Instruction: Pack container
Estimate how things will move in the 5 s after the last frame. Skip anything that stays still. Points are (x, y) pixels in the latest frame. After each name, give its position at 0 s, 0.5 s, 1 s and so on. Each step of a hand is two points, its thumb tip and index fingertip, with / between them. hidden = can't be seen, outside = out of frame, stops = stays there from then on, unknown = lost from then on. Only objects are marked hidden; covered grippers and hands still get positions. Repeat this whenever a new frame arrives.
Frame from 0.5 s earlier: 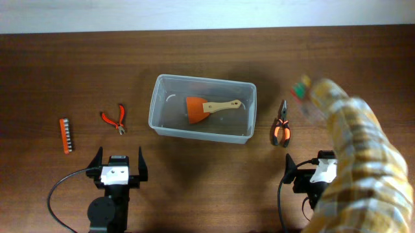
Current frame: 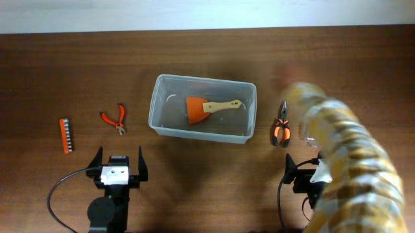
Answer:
orange scraper with wooden handle: (209, 109) (280, 113) (350, 116) (366, 123) (368, 131) (370, 135) stops
human hand: (275, 83)/(281, 69) (313, 103)/(321, 89) (351, 123)/(360, 110) (311, 127)/(320, 115) (253, 127)/(260, 117) (217, 127)/(224, 117) outside outside outside outside outside

